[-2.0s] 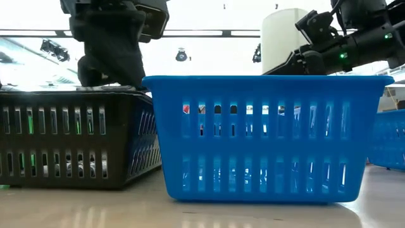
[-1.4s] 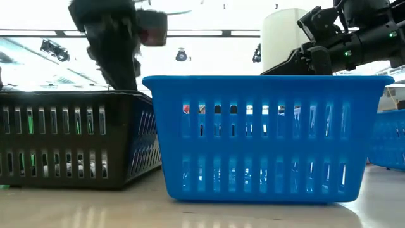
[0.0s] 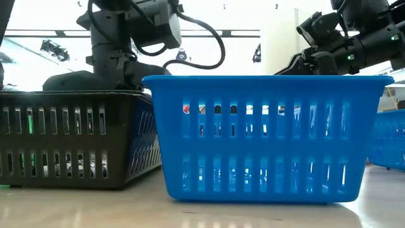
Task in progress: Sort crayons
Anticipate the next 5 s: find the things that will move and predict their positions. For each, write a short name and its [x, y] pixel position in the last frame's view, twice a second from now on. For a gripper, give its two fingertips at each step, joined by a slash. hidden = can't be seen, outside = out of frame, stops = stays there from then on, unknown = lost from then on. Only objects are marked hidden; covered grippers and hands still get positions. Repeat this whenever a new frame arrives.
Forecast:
robot's left gripper: [123, 159]/[123, 159] [137, 142]/[137, 142] [127, 94]/[126, 94] [28, 76]/[28, 76] [0, 144]/outside [39, 118]/[34, 118] [112, 74]/[111, 75] [178, 77]/[180, 81] [199, 83]/[202, 84] [219, 83]/[222, 81] [228, 88]/[232, 86]

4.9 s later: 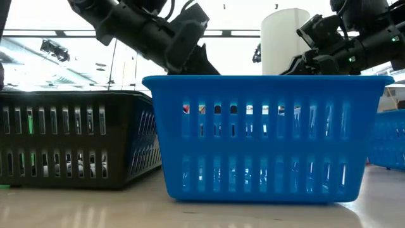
robot's left gripper: [226, 88]/[229, 86] [227, 110]/[231, 109] [228, 117]/[233, 118] [229, 118]/[233, 118] [231, 117]/[236, 117] [225, 123]/[229, 124] [218, 127]/[221, 131] [225, 122]/[230, 122] [248, 126]/[255, 128] [242, 128]/[257, 126] [228, 139]/[242, 139]
robot's right gripper: [265, 83]/[264, 82] [267, 83]/[268, 82] [267, 82]/[267, 81] [266, 82]/[267, 81] [272, 81]/[274, 78] [265, 95]/[267, 93] [277, 104]/[277, 105] [272, 101]/[273, 100] [275, 107]/[276, 106] [277, 100]/[279, 97] [271, 97]/[272, 94]

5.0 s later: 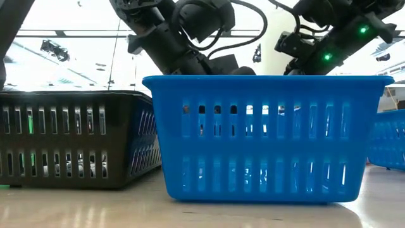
blue plastic basket: [265, 136] [290, 136] [300, 136] stops
brown crayon: hidden hidden hidden hidden hidden [184, 73] [101, 64] hidden hidden hidden hidden
robot's left gripper: [229, 139]/[244, 138] [224, 148]/[237, 150] [216, 155]/[227, 157] [214, 159]/[218, 160] [204, 143]/[204, 143] [176, 72]/[176, 72] [59, 52]/[59, 51] outside outside [121, 84]/[126, 80] [188, 116]/[196, 114]
robot's right gripper: [271, 97]/[273, 94] [268, 96]/[269, 93] [268, 96]/[269, 93] [268, 96]/[269, 93] [268, 97]/[269, 94] [267, 96]/[268, 94] [258, 89]/[259, 87] [250, 85]/[251, 83] [250, 85]/[251, 83] [251, 88]/[252, 87] [263, 102]/[263, 100]

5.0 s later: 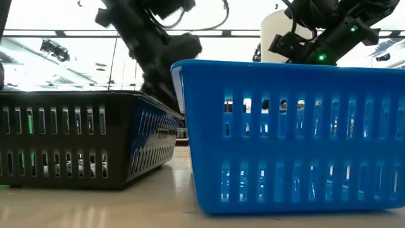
robot's left gripper: [188, 116]/[196, 114] [231, 130]/[241, 128] [242, 144]/[254, 145] [244, 151]/[255, 152] [228, 159]/[234, 161] [208, 160]/[208, 160] [151, 121]/[151, 122] [93, 74]/[93, 74] outside outside [42, 78]/[46, 78]
robot's right gripper: [263, 102]/[263, 100] [266, 105]/[266, 102] [273, 110]/[273, 108] [275, 112]/[274, 109] [276, 114]/[275, 111] [276, 114]/[275, 112] [276, 112]/[275, 109] [263, 98]/[263, 96] [250, 87]/[250, 85] [243, 81]/[243, 80] [244, 81]/[243, 80]

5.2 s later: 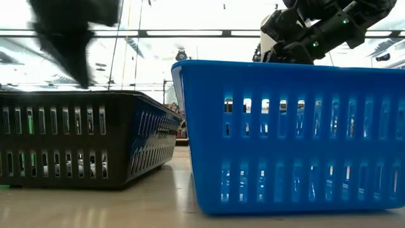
robot's left gripper: [85, 88]/[90, 89] [206, 90]/[215, 90] [249, 132]/[260, 131] [256, 137]/[267, 137] [252, 152]/[263, 153] [236, 160]/[245, 161] [224, 155]/[231, 157] [249, 131]/[259, 130] [247, 151]/[257, 153] [240, 159]/[243, 160] [226, 150]/[226, 150]
robot's right gripper: [244, 81]/[243, 80] [257, 99]/[255, 97] [282, 111]/[282, 108] [294, 118]/[294, 114] [293, 117]/[293, 113] stops

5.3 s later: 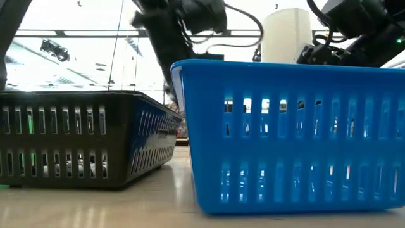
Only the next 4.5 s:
dark gray crayon: hidden [111, 73] [38, 79] hidden hidden hidden hidden hidden hidden hidden
robot's left gripper: [200, 128]/[201, 129] [113, 75]/[113, 75] [50, 83]/[50, 83] [16, 113]/[17, 113] [23, 105]/[26, 103] [112, 89]/[115, 88] [184, 99]/[188, 98] [223, 120]/[228, 119] [248, 134]/[253, 133] [251, 156]/[257, 156]
robot's right gripper: [290, 114]/[289, 110] [286, 102]/[286, 98] [269, 96]/[269, 92] [259, 100]/[259, 97] [259, 101]/[259, 98] [259, 101]/[258, 98] [262, 106]/[262, 103] [268, 116]/[268, 113] [272, 115]/[271, 113] [280, 118]/[280, 116]

